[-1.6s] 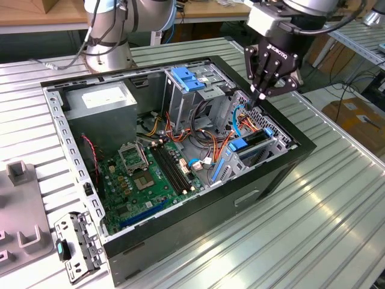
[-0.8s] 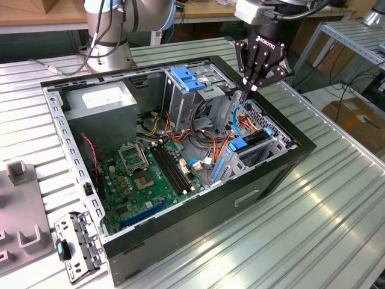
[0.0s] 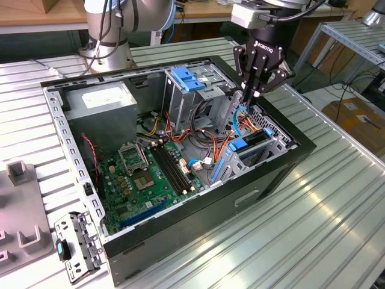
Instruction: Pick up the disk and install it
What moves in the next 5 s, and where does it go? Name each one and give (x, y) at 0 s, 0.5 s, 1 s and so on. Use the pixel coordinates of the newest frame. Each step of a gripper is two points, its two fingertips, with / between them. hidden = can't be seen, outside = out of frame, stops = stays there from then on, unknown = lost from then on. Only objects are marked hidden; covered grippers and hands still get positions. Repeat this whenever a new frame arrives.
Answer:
gripper: (247, 101)/(252, 105) (252, 104)/(257, 107) (250, 102)/(255, 105) (247, 101)/(252, 103) (245, 101)/(253, 105) (244, 104)/(252, 108) (247, 106)/(250, 108) (247, 107)/(250, 108) (249, 110)/(251, 111) (246, 114)/(248, 115) (249, 121)/(251, 122)

